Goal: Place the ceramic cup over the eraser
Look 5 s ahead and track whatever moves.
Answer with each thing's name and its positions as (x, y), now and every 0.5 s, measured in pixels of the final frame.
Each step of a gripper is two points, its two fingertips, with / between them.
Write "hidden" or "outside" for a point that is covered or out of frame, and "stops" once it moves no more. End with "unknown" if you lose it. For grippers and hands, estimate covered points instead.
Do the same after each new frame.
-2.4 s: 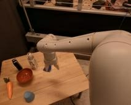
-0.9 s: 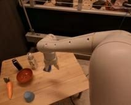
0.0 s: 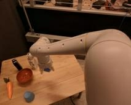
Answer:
blue ceramic cup: (29, 97) (29, 97) (29, 97) (29, 97) (30, 97) (30, 97) (30, 97) (30, 97) (30, 96) (25, 92) (18, 79)
robot's right gripper: (40, 73)/(53, 69) (25, 89)/(37, 79) (19, 97)/(30, 84) (19, 99)/(30, 86) (21, 98)/(32, 86) (22, 100)/(31, 87) (22, 102)/(31, 88) (22, 102)/(29, 89) (27, 97)/(28, 95) (22, 90)/(23, 89) (15, 78)/(16, 77)

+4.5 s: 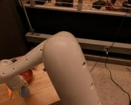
blue ceramic cup: (25, 92) (18, 79) (9, 67) (1, 57) (11, 58) (13, 57) (12, 58) (12, 58) hidden hidden hidden
robot's right gripper: (22, 90)/(23, 89) (15, 78)/(16, 77) (6, 65)/(7, 64) (4, 56)/(4, 55) (12, 57)/(13, 57) (12, 56)/(13, 55) (11, 57)/(12, 56) (11, 58)/(12, 57) (13, 58)/(14, 57) (15, 59)/(16, 58) (16, 61)/(17, 61)

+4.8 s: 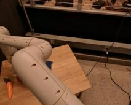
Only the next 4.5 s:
blue ceramic cup: hidden hidden hidden hidden hidden (9, 65) (5, 76) (4, 80) (5, 81) (5, 82)
black eraser: hidden hidden hidden hidden hidden hidden (9, 72) (10, 73) (11, 74) (12, 75)
orange toy carrot: (9, 88) (9, 88) (9, 88) (9, 88) (9, 88) (9, 88) (9, 93) (8, 95) stops
robot's right gripper: (16, 60)/(17, 60) (16, 62)/(17, 61) (15, 63)/(19, 60) (10, 65)/(21, 57) (10, 67)/(23, 57) (10, 67)/(22, 57) (10, 65)/(23, 56) (7, 54)/(22, 46) (9, 50)/(24, 42) (8, 50)/(24, 42)

